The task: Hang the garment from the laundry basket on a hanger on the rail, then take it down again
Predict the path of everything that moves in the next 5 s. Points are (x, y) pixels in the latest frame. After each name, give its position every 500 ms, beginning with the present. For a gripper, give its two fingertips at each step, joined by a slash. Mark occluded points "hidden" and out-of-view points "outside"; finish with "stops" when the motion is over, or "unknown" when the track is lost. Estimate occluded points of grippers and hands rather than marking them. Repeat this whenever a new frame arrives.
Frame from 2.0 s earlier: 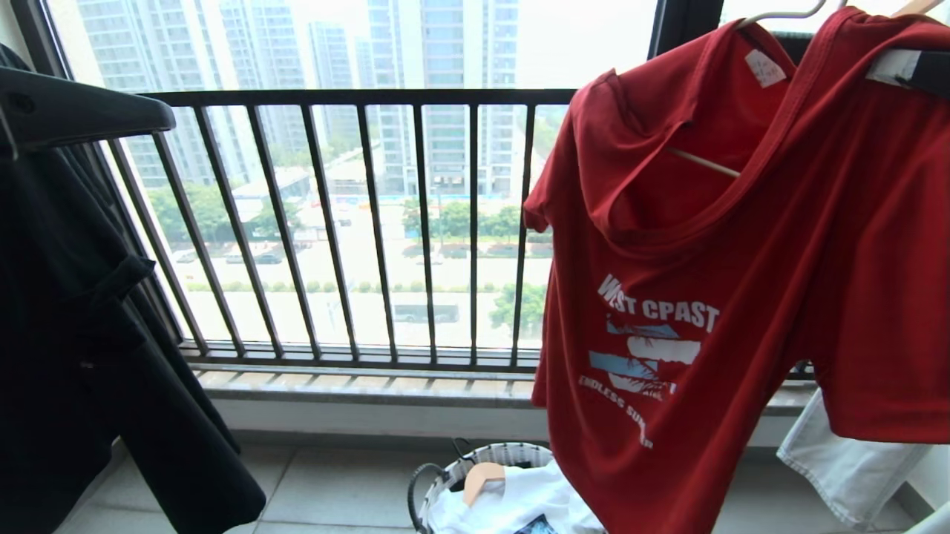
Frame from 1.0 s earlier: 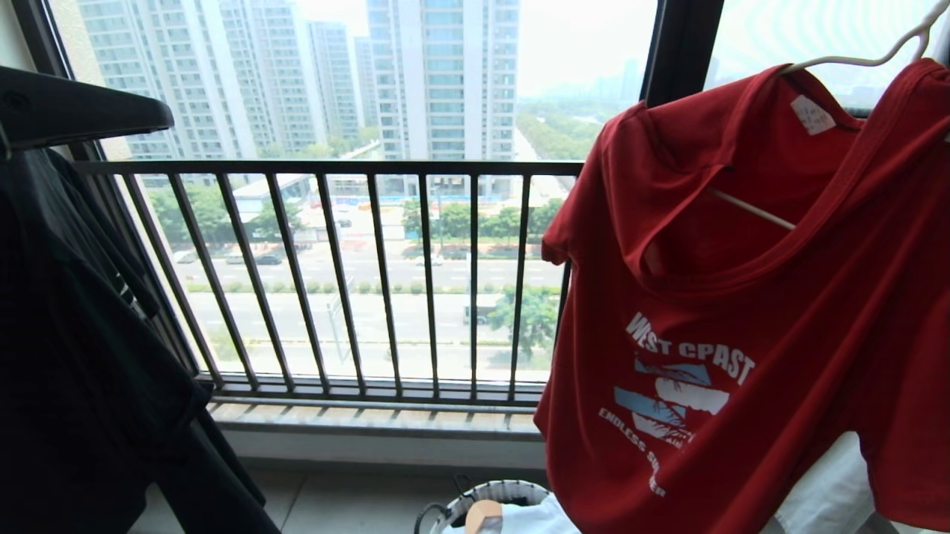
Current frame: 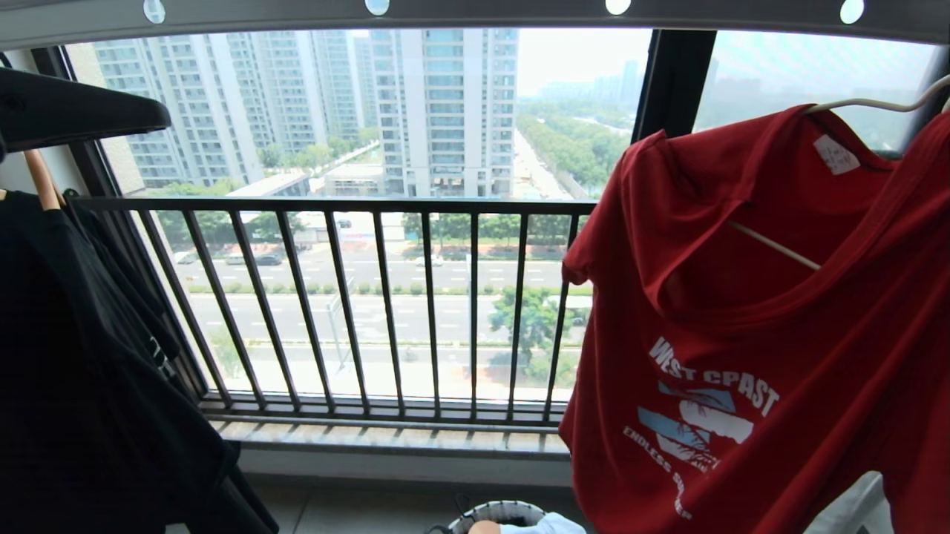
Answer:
red printed T-shirt: (794, 353) (781, 361) (731, 358) (673, 311) (643, 309) (623, 309) (617, 321) (617, 325) (602, 328) (602, 331) (623, 336)
white wire hanger: (882, 178) (865, 191) (768, 190) (672, 153) (625, 155) (602, 156) (591, 167) (591, 167) (586, 166) (586, 167) (597, 170)
robot's left gripper: (171, 111)/(174, 110) (174, 114)/(178, 112) (193, 115)/(197, 113) (203, 120)/(206, 118) (196, 112)/(200, 110) (193, 109)/(197, 108) (184, 104)/(188, 102) (183, 103)/(187, 101) (182, 103)/(186, 101) (177, 99)/(180, 98) (174, 99)/(177, 97)
robot's right gripper: outside outside (839, 192)/(840, 192) (727, 140)/(730, 140) (663, 151)/(666, 151) (639, 150)/(643, 150) (625, 167)/(629, 167) (612, 188)/(652, 186) (618, 238)/(675, 229) (644, 287)/(707, 272) (684, 318)/(748, 297)

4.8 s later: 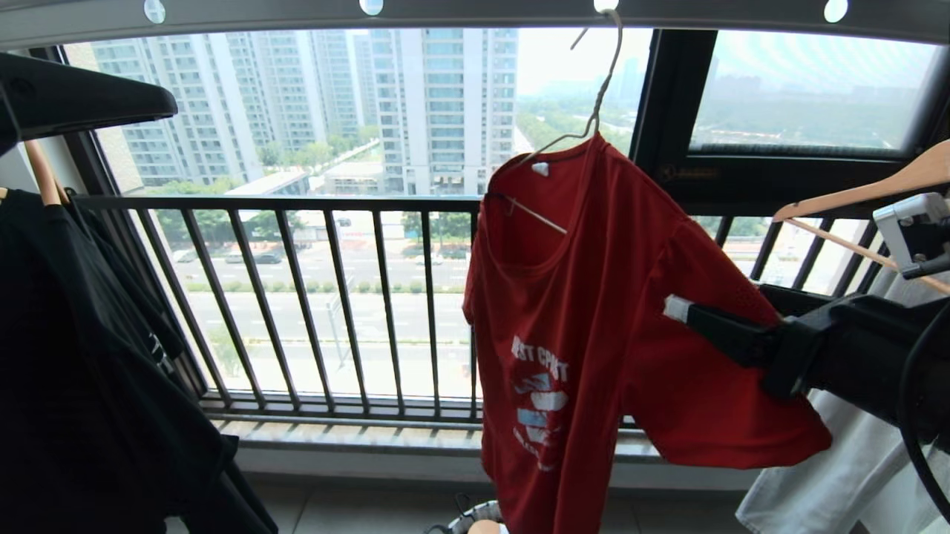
red printed T-shirt: (616, 335) (634, 338) (631, 335) (618, 330) (606, 326) (627, 338) (618, 338) (608, 338) (606, 341) (652, 358) (684, 373)
white wire hanger: (591, 169) (607, 172) (609, 171) (611, 169) (615, 171) (617, 172) (604, 172) (591, 171) (584, 171) (611, 175) (633, 178)
robot's left gripper: (175, 99)/(179, 98) (170, 97)/(174, 95) (163, 93)/(166, 91) (161, 91)/(164, 89) (160, 91)/(164, 89) (156, 89)/(160, 86) (157, 89)/(161, 87) (183, 104)/(186, 102) (177, 99)/(180, 97) stops
robot's right gripper: (672, 301)/(736, 283) (687, 352)/(746, 328) (716, 360)/(724, 357) (714, 396)/(717, 395) (700, 415)/(703, 414) (700, 406)/(732, 390) (775, 393)/(824, 365) outside outside outside (831, 111)/(848, 113)

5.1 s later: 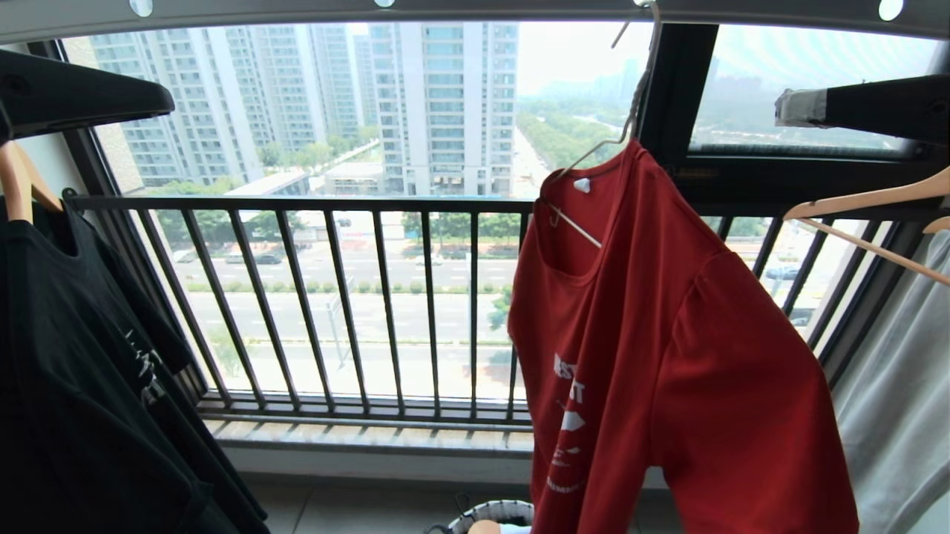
red printed T-shirt: (668, 371) (622, 353) (598, 353) (573, 351) (575, 358) (581, 362) (598, 359) (618, 360) (619, 360) stops
white wire hanger: (628, 178) (602, 173) (585, 172) (574, 171) (588, 173) (599, 175) (603, 175) (606, 172) (606, 172) (603, 176) (597, 179)
robot's left gripper: (172, 97)/(175, 95) (171, 97)/(175, 95) (159, 90)/(163, 88) (141, 79)/(144, 77) (128, 72)/(131, 70) (139, 79)/(143, 76) (250, 148)/(253, 146) (396, 251)/(421, 246) (453, 216)/(504, 199) (470, 244)/(526, 233) (478, 245)/(535, 237)
robot's right gripper: (780, 104)/(810, 105) (641, 104)/(705, 99) (564, 99)/(646, 89) (538, 106)/(627, 92) (539, 112)/(601, 98) (565, 105)/(581, 101) (568, 100)/(584, 97) (572, 93)/(588, 90) (570, 93)/(586, 90) (566, 99)/(582, 96) (556, 104)/(572, 101)

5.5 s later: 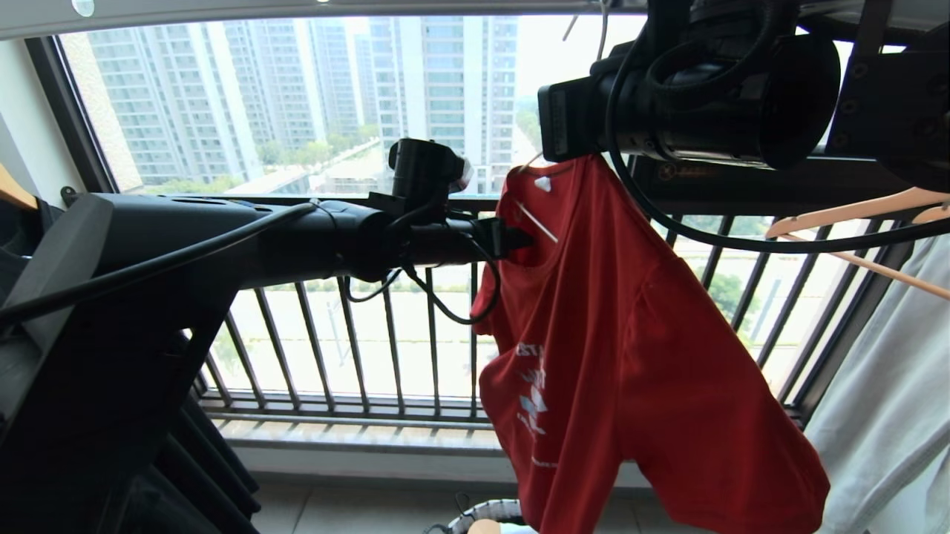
robot's left gripper: (477, 245)/(535, 237) (487, 242)/(514, 238) (492, 228)/(495, 228) (539, 181)/(542, 181) (540, 167)/(544, 166) (527, 175)/(530, 173) (528, 179)/(532, 178) (535, 179)/(538, 178) (516, 199)/(552, 189) (495, 223)/(569, 206) (446, 239)/(532, 232)
robot's right gripper: (547, 112)/(552, 111) (544, 114)/(550, 113) (543, 120)/(548, 119) stops

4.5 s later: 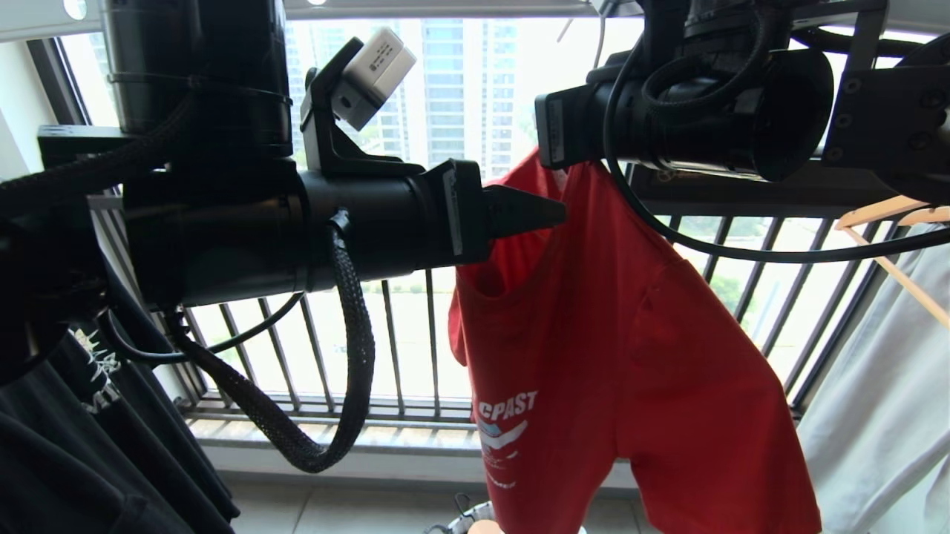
robot's left gripper: (494, 226)/(570, 209) (443, 238)/(530, 231) (433, 251)/(512, 247) (486, 315)/(490, 316) (515, 243)/(538, 242) (519, 221)/(560, 222) (531, 221)/(577, 224) (541, 229)/(591, 234) (554, 235)/(608, 243) (570, 228)/(603, 234) (584, 230)/(586, 231)

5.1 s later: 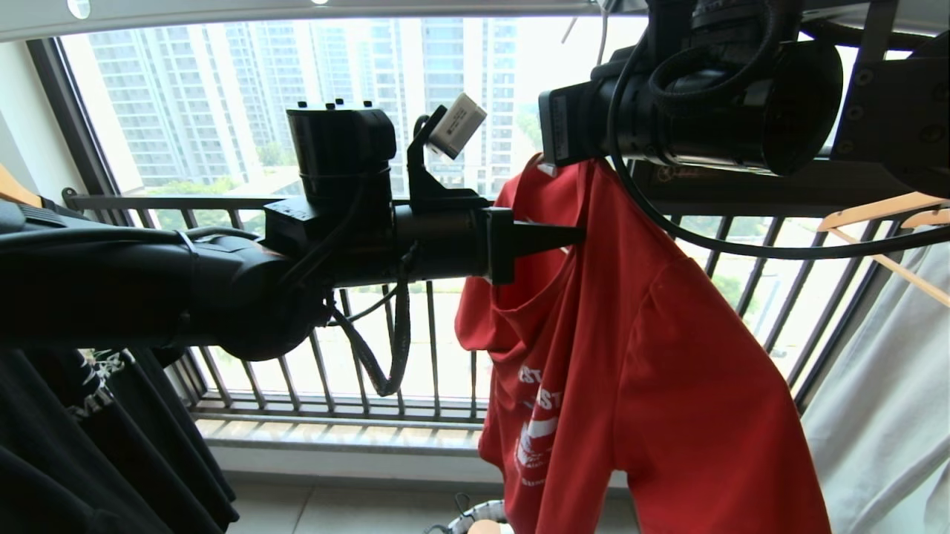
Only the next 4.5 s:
red printed T-shirt: (638, 371) (640, 371) (634, 369) (636, 368) (637, 367) (635, 367) (642, 368) (643, 369) (647, 370) (664, 368)
white wire hanger: (595, 182) (592, 182) (591, 186) (592, 189) (595, 189) (599, 189) (601, 188) (605, 188) (609, 190) (621, 186)
robot's left gripper: (584, 230)/(586, 231) (596, 249)/(598, 249) (596, 298)/(598, 299) (594, 345)/(596, 346) (590, 331)/(593, 333) (545, 271)/(587, 287) (446, 237)/(505, 244) (413, 204)/(426, 201) (388, 167)/(390, 166) (379, 152)/(381, 151)
robot's right gripper: (542, 118)/(548, 117) (541, 120)/(547, 118) (542, 116)/(547, 115) (543, 115)/(548, 114) (545, 111)/(551, 109) (546, 111)/(552, 110) (549, 108)/(555, 106) (552, 107)/(558, 106) (542, 116)/(571, 109) (558, 136)/(630, 116)

